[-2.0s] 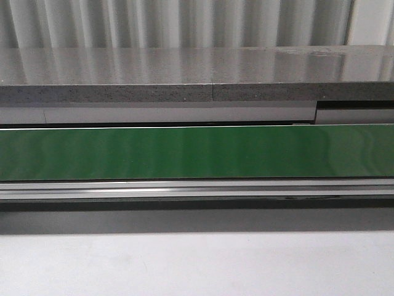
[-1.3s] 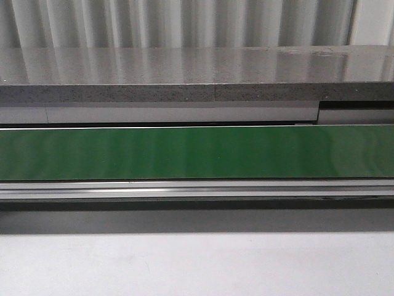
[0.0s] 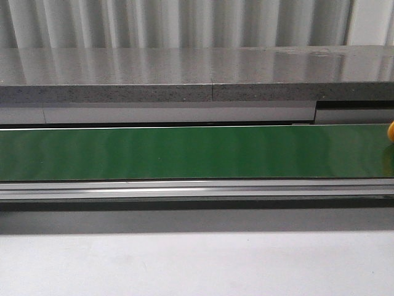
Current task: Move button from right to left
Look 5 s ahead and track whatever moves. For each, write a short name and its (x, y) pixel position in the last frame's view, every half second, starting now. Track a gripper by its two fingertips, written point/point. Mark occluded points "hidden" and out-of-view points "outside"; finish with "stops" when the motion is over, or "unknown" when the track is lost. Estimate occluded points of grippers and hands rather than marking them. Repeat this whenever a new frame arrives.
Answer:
yellow push button with blue base: (393, 144) (393, 144) (374, 144) (353, 145) (332, 145) (311, 146) (289, 146) (269, 146) (244, 146) (219, 146) (198, 146)
robot's left gripper: outside outside outside outside outside outside outside outside (71, 85)/(111, 82) (164, 120)/(208, 111) (178, 160)/(221, 155)

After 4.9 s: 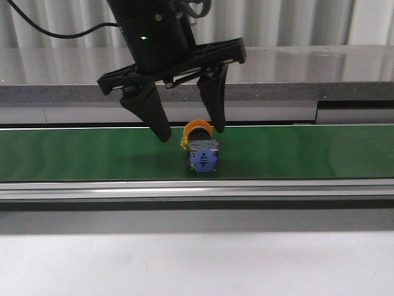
yellow push button with blue base: (201, 146) (189, 147) (177, 134) (84, 70) hidden hidden hidden hidden hidden hidden hidden
robot's left gripper: (178, 155)/(221, 149) (180, 170)/(213, 167) (167, 147)/(194, 147) (63, 85)/(89, 85) outside outside outside outside outside outside outside

